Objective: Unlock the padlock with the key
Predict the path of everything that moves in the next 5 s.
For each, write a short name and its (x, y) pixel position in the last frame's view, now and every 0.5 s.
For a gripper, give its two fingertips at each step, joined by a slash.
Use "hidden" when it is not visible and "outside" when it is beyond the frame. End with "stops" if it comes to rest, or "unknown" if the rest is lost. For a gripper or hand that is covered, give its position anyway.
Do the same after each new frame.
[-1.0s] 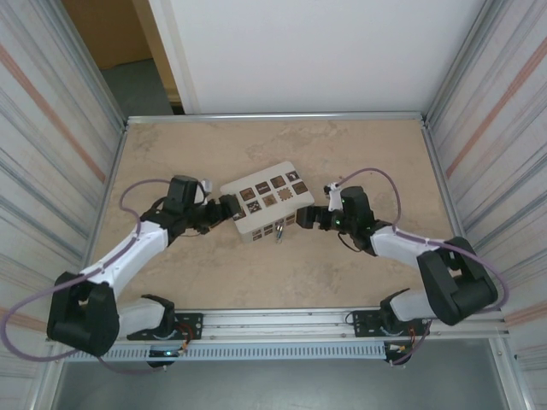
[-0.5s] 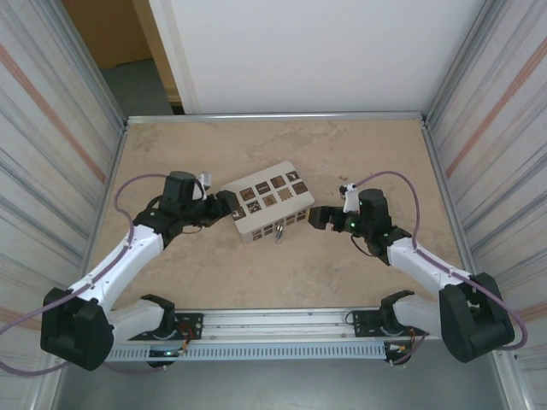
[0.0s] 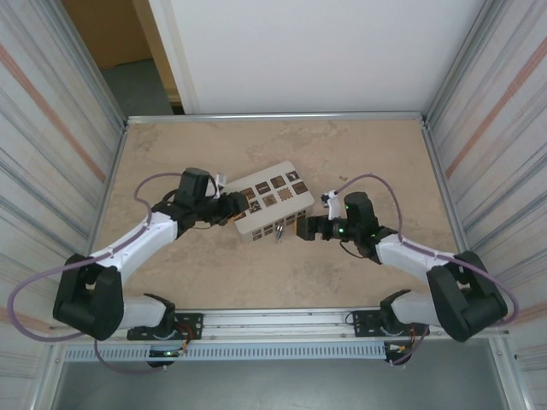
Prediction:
small blue padlock: (279, 229) (279, 229) (279, 229) (278, 228) (277, 228) (278, 229) (280, 229) (281, 229) (284, 223) (294, 215) (312, 210)
small silver key: (278, 238) (278, 238) (278, 238) (278, 238) (276, 238) (277, 238) (278, 238) (279, 237) (281, 231) (291, 221) (308, 217)
robot's right gripper: (294, 225)/(310, 222) (282, 230)/(295, 227) (278, 227)/(288, 224) (275, 227)/(284, 224) (272, 227)/(278, 225) (276, 228)/(280, 226) (280, 227)/(280, 227) (281, 224)/(281, 224) (284, 217)/(284, 218) (298, 204)/(298, 204) (315, 204)/(316, 204)

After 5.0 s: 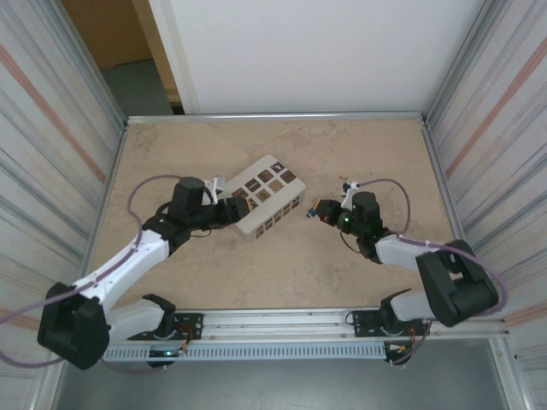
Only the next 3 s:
small blue padlock: (312, 210) (321, 230) (316, 262) stops
small silver key: (308, 217) (320, 237) (315, 272) stops
robot's left gripper: (242, 214)/(252, 209) (214, 229)/(229, 223) (201, 240)/(218, 233) (195, 241)/(216, 232) (165, 235)/(188, 219) (141, 223)/(169, 208) (146, 211)/(176, 203)
robot's right gripper: (315, 204)/(315, 204) (322, 223)/(323, 223) (314, 256)/(315, 256) (312, 253)/(318, 253) (339, 219)/(356, 220) (374, 205)/(403, 211) (367, 194)/(395, 197)

